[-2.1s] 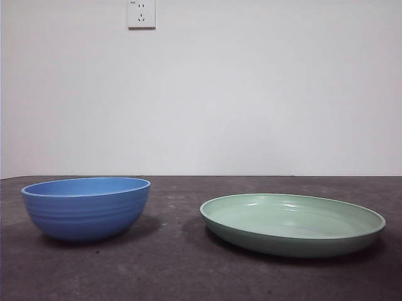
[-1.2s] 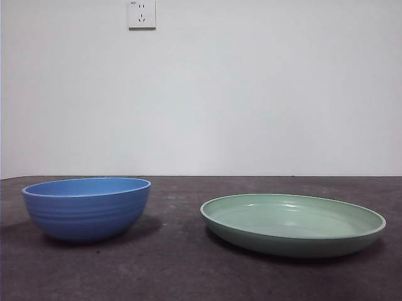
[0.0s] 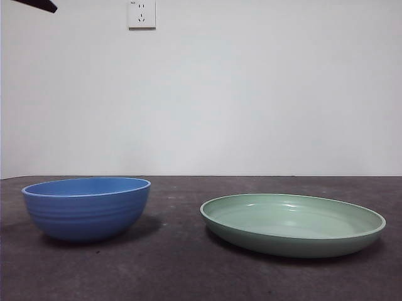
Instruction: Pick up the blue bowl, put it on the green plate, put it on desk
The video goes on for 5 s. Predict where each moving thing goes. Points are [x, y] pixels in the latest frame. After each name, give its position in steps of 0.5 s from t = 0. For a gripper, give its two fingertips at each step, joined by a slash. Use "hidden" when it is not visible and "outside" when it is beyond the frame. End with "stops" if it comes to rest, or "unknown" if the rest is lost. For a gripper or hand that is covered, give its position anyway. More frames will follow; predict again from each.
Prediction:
blue bowl: [86, 209] [86, 209] [86, 209] [86, 209] [86, 209] [86, 209] [84, 209] [96, 174] [205, 132] [283, 186] [288, 204]
left gripper: [57, 9]/[54, 12] [41, 30]/[39, 33] [35, 37]/[33, 40] [65, 100]/[2, 132] [72, 174]/[6, 194] [54, 202]/[28, 210] [44, 204]/[36, 206] [55, 164]/[48, 166] [163, 125]/[156, 127] [238, 174]/[231, 175] [246, 192]/[230, 195]

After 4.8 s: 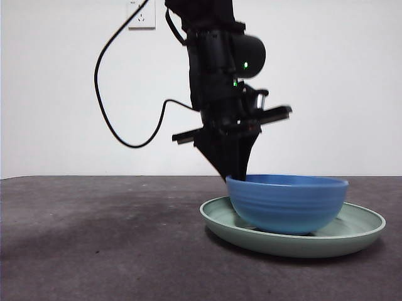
blue bowl: [287, 204] [289, 204] [288, 204] [288, 204] [288, 204] [288, 204] [288, 204] [288, 204] [280, 198] [246, 168] [187, 173]
green plate: [293, 225] [293, 225] [292, 225] [291, 225] [291, 225] [291, 225] [291, 225] [291, 225] [285, 220] [249, 190] [185, 197]
left gripper: [241, 190]/[234, 191] [256, 194]/[222, 201] [246, 91]/[190, 109] outside outside outside outside outside outside outside outside
right gripper: outside outside outside outside outside [393, 60]/[401, 75] [362, 168]/[401, 182] [343, 213]/[376, 223] [340, 208]/[355, 211] [308, 184]/[315, 186] [254, 187]/[266, 190]

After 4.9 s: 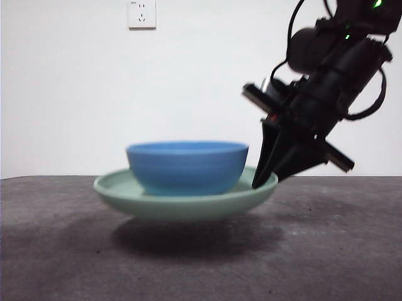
blue bowl: [187, 169] [185, 190] [184, 207] stops
green plate: [186, 193] [184, 213] [182, 230] stops
right gripper: [254, 187]/[262, 189] [254, 186]/[280, 195] [270, 146]/[309, 166] [333, 0]/[363, 32] outside outside outside outside outside outside outside

